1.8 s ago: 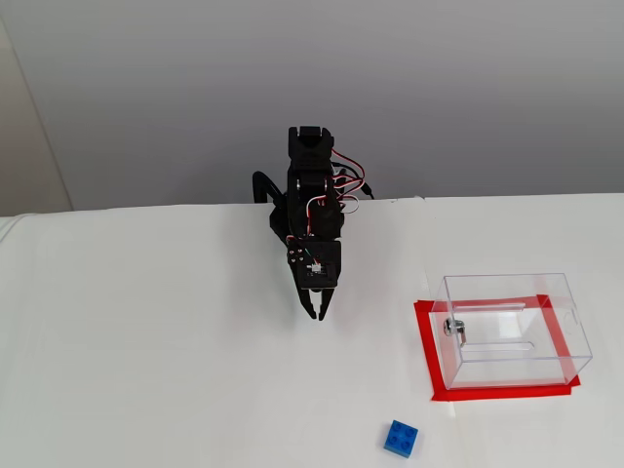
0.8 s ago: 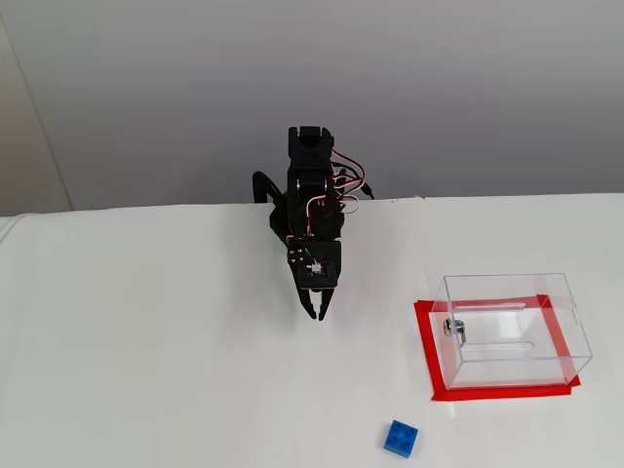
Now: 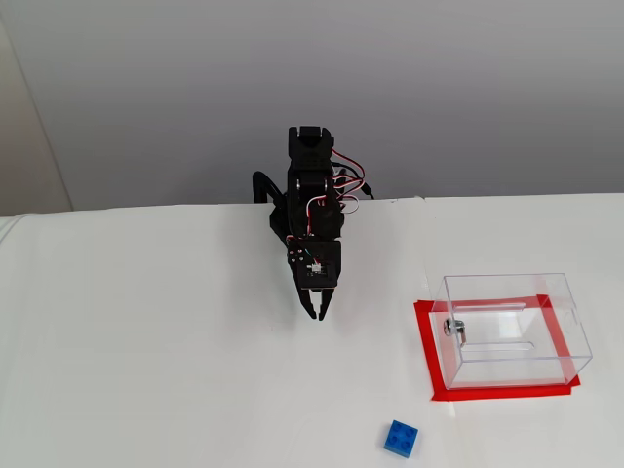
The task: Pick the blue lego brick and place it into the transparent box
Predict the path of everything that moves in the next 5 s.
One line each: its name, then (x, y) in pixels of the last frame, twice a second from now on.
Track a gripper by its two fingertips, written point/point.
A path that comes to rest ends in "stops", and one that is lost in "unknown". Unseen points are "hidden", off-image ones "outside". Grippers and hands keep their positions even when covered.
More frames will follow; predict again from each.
gripper: (317, 318)/(317, 318) (317, 318)/(317, 318) (317, 318)/(317, 318) (317, 318)/(317, 318) (317, 318)/(317, 318) (317, 318)/(317, 318) (317, 318)/(317, 318) (329, 317)/(329, 317) (337, 313)/(337, 313) (341, 306)/(340, 306) (343, 292)/(343, 292)

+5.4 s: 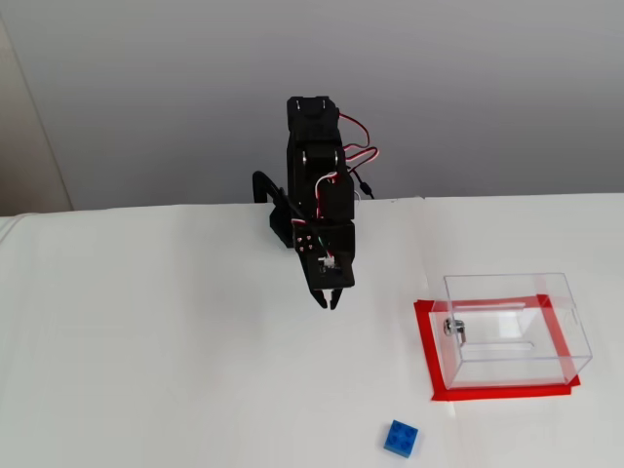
gripper: (333, 310)/(333, 310) (337, 341)/(320, 343) (356, 379)/(336, 383) (368, 395)/(342, 405) (374, 397)/(347, 403) (386, 402)/(357, 398) (392, 422)/(364, 416) (410, 434)/(382, 428) (407, 435)/(379, 428) (404, 440)/(377, 432) (410, 445)/(383, 436)

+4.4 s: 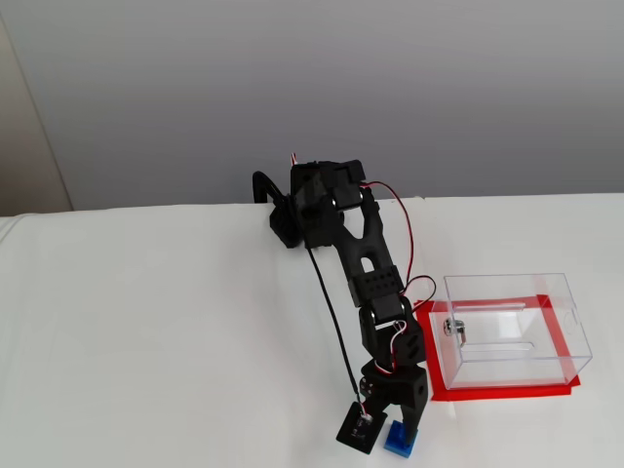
gripper: (405, 440)/(378, 431) (409, 446)/(382, 437) (410, 447)/(384, 437) (410, 448)/(384, 438) (415, 440)/(385, 436) (408, 430)/(377, 433) (407, 428)/(381, 441) (411, 424)/(393, 442) (405, 426)/(387, 444) (408, 421)/(391, 439) (406, 422)/(386, 441)

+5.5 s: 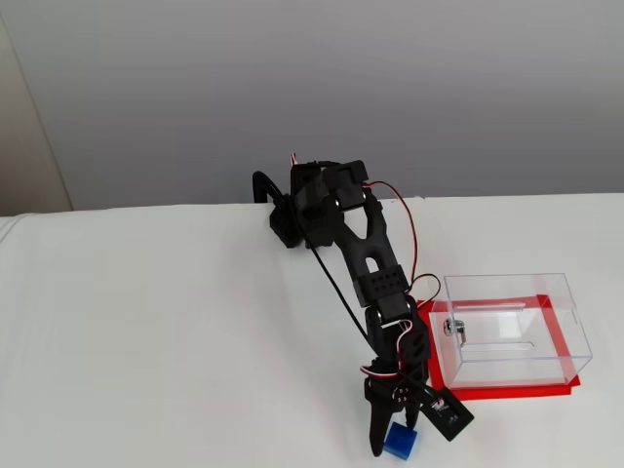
blue lego brick: (400, 441) (397, 446) (397, 446) (404, 444) (413, 442) (423, 432) (433, 371) (441, 314) (469, 292) (511, 289) (527, 295)
gripper: (407, 427)/(384, 448) (403, 431)/(380, 452) (403, 433)/(381, 454) (402, 435)/(388, 447) (402, 435)/(390, 446) (423, 428)/(411, 440) (446, 386)/(433, 397) (438, 328)/(424, 336) (463, 306)/(451, 314) (510, 290)/(505, 302) (521, 299)/(518, 312)

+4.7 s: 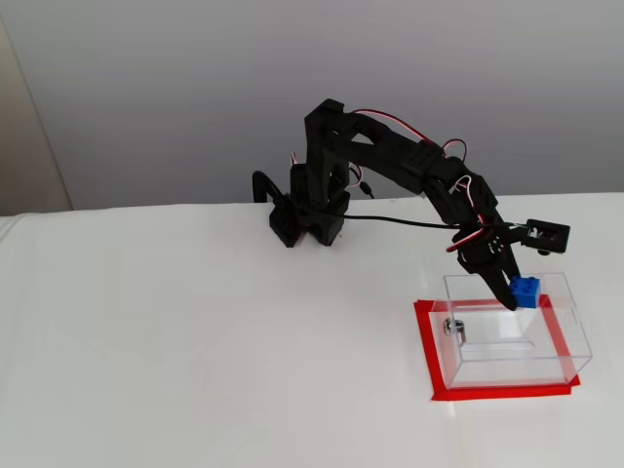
blue lego brick: (525, 292) (528, 297) (502, 362) stops
gripper: (518, 296)/(514, 308) (521, 300)/(518, 312) (521, 300)/(515, 322) (521, 300)/(515, 322) (514, 285)/(514, 285) (430, 280)/(425, 283) (358, 282)/(347, 283) (337, 299)/(326, 300) (320, 322)/(310, 322) stops

